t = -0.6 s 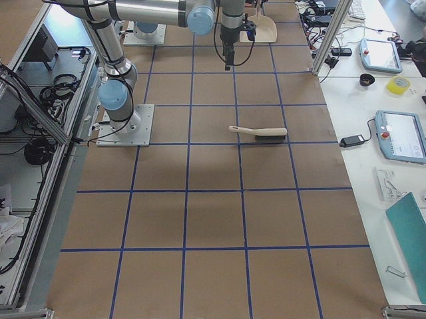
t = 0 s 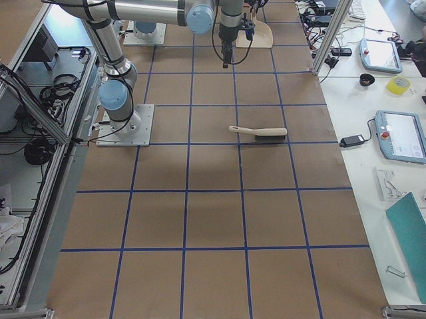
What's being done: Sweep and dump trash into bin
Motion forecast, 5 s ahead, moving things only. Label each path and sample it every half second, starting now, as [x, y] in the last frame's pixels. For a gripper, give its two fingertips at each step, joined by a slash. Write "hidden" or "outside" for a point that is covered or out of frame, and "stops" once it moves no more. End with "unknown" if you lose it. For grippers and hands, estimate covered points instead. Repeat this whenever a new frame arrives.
robot's left gripper: [251, 13]/[256, 14] [247, 14]/[252, 14] [246, 14]/[250, 14] [246, 13]/[251, 14] [246, 14]/[251, 15] [247, 13]/[252, 14] [245, 13]/[254, 14] [250, 5]/[261, 5] outside outside outside

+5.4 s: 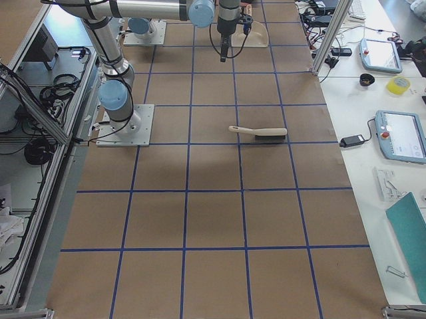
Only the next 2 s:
robot's left gripper: outside outside/[259, 0] outside outside outside

